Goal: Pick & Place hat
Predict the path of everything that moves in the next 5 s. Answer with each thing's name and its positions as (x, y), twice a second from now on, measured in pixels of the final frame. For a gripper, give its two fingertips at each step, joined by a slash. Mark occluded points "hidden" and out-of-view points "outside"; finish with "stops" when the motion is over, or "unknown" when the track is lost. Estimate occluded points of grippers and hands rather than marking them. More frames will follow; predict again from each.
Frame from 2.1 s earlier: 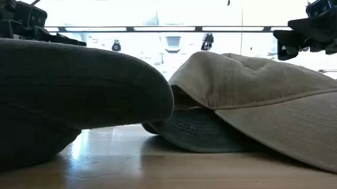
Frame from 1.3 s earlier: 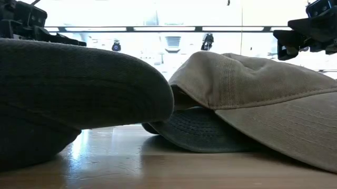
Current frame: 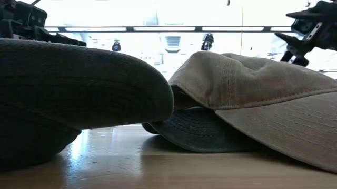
robot's left gripper: (81, 46)/(74, 44) (81, 46)/(74, 44) (81, 46)/(74, 44) (81, 46)/(74, 44) (80, 29)/(72, 26) (70, 15)/(66, 1) (39, 44)/(41, 28) (9, 57)/(3, 45) outside outside outside
robot's right gripper: (285, 16)/(276, 33) (275, 22)/(274, 37) (333, 16)/outside outside (279, 12)/(310, 33) (229, 12)/(250, 33) (247, 35)/(269, 53) (246, 56)/(262, 73) (255, 59)/(263, 75) (257, 59)/(264, 75) (250, 28)/(256, 48)

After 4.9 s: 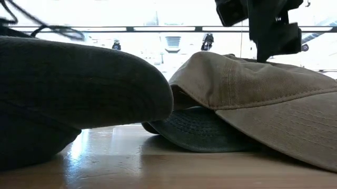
dark grey baseball cap: (65, 99) (65, 99) (65, 99) (65, 99) (65, 99) (62, 96) (55, 90) (48, 84) (43, 89) (45, 105) (49, 116)
beige visor: (266, 105) (266, 105) (266, 105) (266, 105) (266, 105) (261, 105) (250, 104) (239, 103) (217, 104) (205, 108) (178, 106)
dark grey visor: (205, 125) (205, 125) (205, 125) (205, 125) (205, 125) (200, 125) (188, 127) (176, 128) (153, 126) (146, 123) (135, 126)
beige baseball cap: (284, 94) (284, 94) (284, 94) (284, 94) (284, 94) (284, 94) hidden hidden hidden hidden (328, 120)
light beige hat: hidden (105, 12) (137, 32) hidden hidden hidden hidden hidden hidden hidden hidden
robot's left gripper: outside outside (137, 24)/(137, 24) (130, 84)/(131, 83) (133, 46)/(138, 40) outside (206, 27)/(208, 21) (180, 94)/(182, 90) (152, 95)/(155, 93) (144, 98)/(148, 97) (119, 123)/(122, 123)
robot's right gripper: (255, 39)/(261, 58) (228, 4)/(234, 23) (219, 9)/(225, 25) (227, 16)/(234, 30) (232, 16)/(239, 31) outside outside (296, 102)/(313, 117) (264, 63)/(279, 78) (300, 88)/(324, 105) (239, 105)/(257, 121)

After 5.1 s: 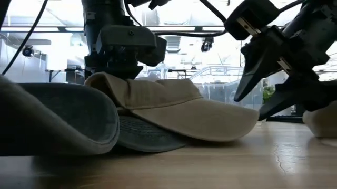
dark grey baseball cap: (50, 119) (55, 125) (58, 129) (58, 129) (58, 129) (58, 129) (58, 129) (58, 129) (58, 129) (58, 129) (51, 126)
beige visor: (173, 106) (171, 88) (166, 78) (156, 79) (147, 81) (134, 83) (119, 87) stops
dark grey visor: (133, 126) (153, 124) (166, 123) (165, 123) (164, 122) (163, 122) (163, 122) (163, 122) (163, 122) (159, 122) (143, 121)
beige baseball cap: (328, 120) (319, 116) (313, 114) (313, 114) (313, 114) (313, 114) (313, 114) (313, 114) (313, 114) (296, 118) (285, 113)
light beige hat: hidden hidden hidden hidden hidden (137, 100) (125, 100) stops
clear plastic bin: (131, 92) (131, 92) (131, 92) (131, 92) (131, 92) (122, 91) (106, 90) stops
robot's left gripper: (119, 124)/(123, 124) (131, 122)/(135, 121) (145, 50)/(149, 45) outside outside outside outside outside outside outside outside
robot's right gripper: (234, 103)/(251, 119) (196, 51)/(205, 71) (211, 64)/(211, 65) outside (157, 26)/(157, 26) (133, 67)/(135, 68) (127, 47)/(134, 55) (204, 2)/(211, 16) outside (251, 111)/(267, 124) outside/(249, 43)

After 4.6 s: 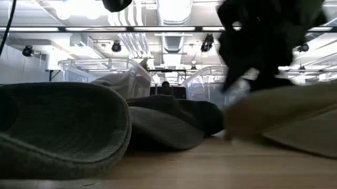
dark grey baseball cap: (58, 129) (50, 126) (46, 124) (37, 122) (24, 119) stops
dark grey visor: (158, 122) (139, 121) (132, 121) (109, 121) (79, 121) stops
beige baseball cap: (292, 119) (283, 112) (279, 109) (270, 112) (258, 116) (255, 117) (247, 112) (239, 91) (201, 42) (143, 27) (113, 57)
robot's left gripper: outside (165, 0)/outside (233, 27)/(238, 16) (214, 135)/(218, 135) (182, 146)/(187, 145) (184, 146)/(190, 145) (197, 142)/(204, 139) (208, 82)/(213, 78) outside outside outside
robot's right gripper: (223, 93)/(235, 115) (257, 12)/(263, 45) outside outside outside outside (292, 78)/(316, 108) (273, 65)/(278, 74) outside outside (131, 45)/(131, 45)

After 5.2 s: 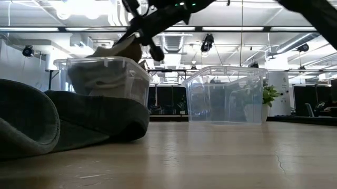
dark grey baseball cap: (24, 119) (24, 119) (24, 119) (24, 119) (26, 129) (36, 131) (51, 121) (66, 112) (75, 106) (78, 101) (83, 96)
dark grey visor: (79, 121) (79, 121) (79, 121) (79, 121) (84, 114) hidden hidden hidden hidden hidden hidden
beige baseball cap: (104, 68) (101, 74) (99, 79) (97, 81) (97, 81) (99, 82) (101, 83) (104, 84) (104, 84) hidden hidden
robot's left gripper: outside outside outside outside outside (75, 115)/(77, 108) (28, 16)/outside outside outside (3, 147)/(1, 140) (27, 143)/(27, 136)
robot's right gripper: (115, 43)/(116, 45) (106, 37)/(113, 47) (155, 21)/(160, 33) (121, 29)/(125, 49) (82, 17)/(89, 47) (105, 66)/(115, 92) (128, 65)/(136, 81) (195, 79)/(209, 100) (165, 97)/(187, 121) (222, 86)/(244, 105) (206, 88)/(232, 113)

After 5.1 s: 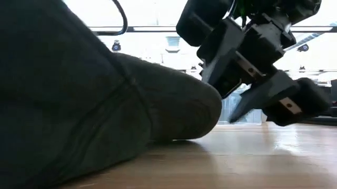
dark grey baseball cap: (84, 94) (90, 89) (130, 79) (141, 33) (205, 26) (209, 63) (211, 93) (211, 94) (210, 94) (204, 93) (199, 91)
clear plastic bin: (225, 95) (225, 95) hidden (225, 95) (224, 95) (216, 93) (210, 92) (210, 92) (209, 92) (204, 91) (202, 89)
robot's left gripper: (33, 139)/(33, 131) (104, 94)/(106, 82) outside outside outside (84, 25)/(87, 18) (74, 64)/(76, 60) (50, 50)/(51, 43) (13, 54)/(15, 44) outside outside
robot's right gripper: (200, 96)/(226, 120) (184, 97)/(200, 115) (192, 85)/(192, 86) (204, 0)/(204, 0) (228, 4)/(228, 4) (247, 60)/(247, 60) (230, 63)/(236, 64) (220, 34)/(231, 37) (223, 57)/(231, 59) (204, 65)/(208, 68) (196, 77)/(201, 81)

